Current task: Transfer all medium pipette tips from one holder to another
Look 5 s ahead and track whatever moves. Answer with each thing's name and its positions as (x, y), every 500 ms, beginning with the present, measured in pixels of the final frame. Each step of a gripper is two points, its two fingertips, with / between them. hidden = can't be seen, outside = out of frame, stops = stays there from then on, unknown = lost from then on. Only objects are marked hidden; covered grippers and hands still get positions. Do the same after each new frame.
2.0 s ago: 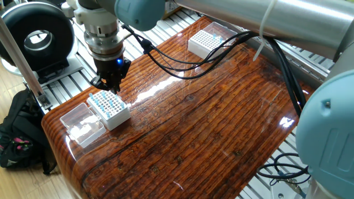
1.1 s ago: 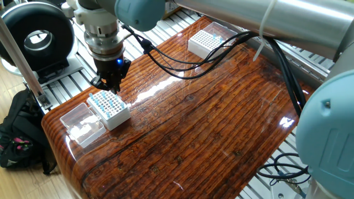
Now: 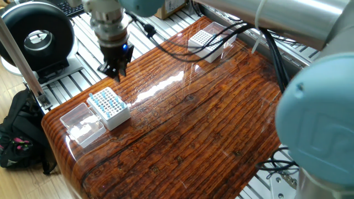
gripper: (119, 79)/(125, 73) (129, 66)/(134, 60) (141, 58)/(145, 51) (139, 60)/(144, 55) (139, 58)/(146, 55) (158, 45)/(165, 41) (184, 36)/(190, 31) (192, 34)/(198, 28) (199, 35)/(204, 29) (212, 39)/(218, 33) (212, 37)/(217, 31)

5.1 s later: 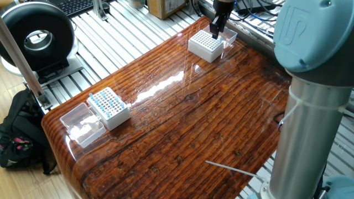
blue pipette tip: (214, 39) (214, 39) (214, 39) (214, 39) (214, 39) (214, 39) (214, 39) (214, 38) (214, 38) (214, 38) (207, 38)
gripper: (211, 38)/(216, 33) (211, 39)/(216, 34) (211, 39)/(216, 34) (211, 39)/(215, 35) (211, 39)/(214, 36) (212, 38)/(214, 36) (212, 36)/(214, 34) (211, 26)/(213, 25) (199, 21)/(200, 20) (179, 30)/(180, 29) (178, 31)/(178, 31)

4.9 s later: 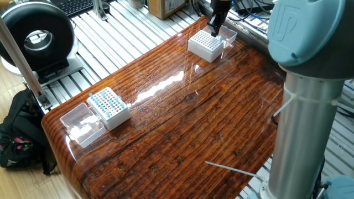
blue pipette tip: (214, 38) (179, 36) (179, 36) (124, 50) (117, 60) (117, 60) (117, 60) (108, 86) (108, 86) (109, 89) (109, 91)
gripper: (194, 22)/(195, 22) (177, 31)/(178, 31) (178, 30)/(178, 30) (152, 32)/(152, 32) (122, 48)/(123, 48) (113, 65)/(113, 64) (123, 71)/(123, 71) (123, 72)/(123, 72) (108, 80)/(108, 80) (106, 83)/(106, 83) (107, 83)/(107, 83)

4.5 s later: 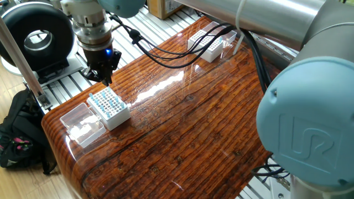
gripper: (108, 84)/(108, 84) (109, 86)/(109, 85) (106, 89)/(112, 84) (104, 91)/(113, 84) (108, 87)/(116, 80) (116, 83)/(122, 74) (123, 83)/(129, 75) (122, 85)/(129, 79) (139, 73)/(141, 71) (167, 52)/(170, 50) (188, 46)/(191, 41)

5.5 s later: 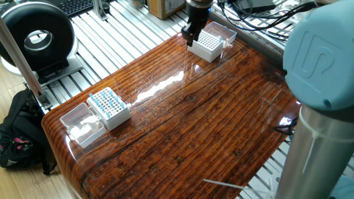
gripper: (188, 46)/(194, 41) (202, 39)/(208, 33) (215, 35)/(220, 30) (217, 39)/(221, 33) (217, 40)/(220, 35) (217, 41)/(220, 36) (218, 41)/(221, 37) (218, 42)/(221, 38) (219, 41)/(220, 40) (218, 39)/(219, 38) (216, 30)/(216, 30)

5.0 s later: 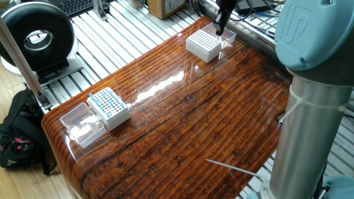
blue pipette tip: (218, 38) (207, 37) (192, 37) (186, 37) (161, 43) (135, 49) (118, 57) (103, 71) (104, 73) (104, 81) (102, 82)
gripper: (217, 34)/(217, 33) (210, 23)/(210, 23) (189, 29)/(189, 29) (184, 33)/(185, 33) (175, 31)/(175, 31) (136, 42)/(136, 41) (108, 61)/(108, 61) (103, 67)/(103, 67) (117, 70)/(117, 70) (107, 74)/(107, 74) (100, 77)/(101, 77)

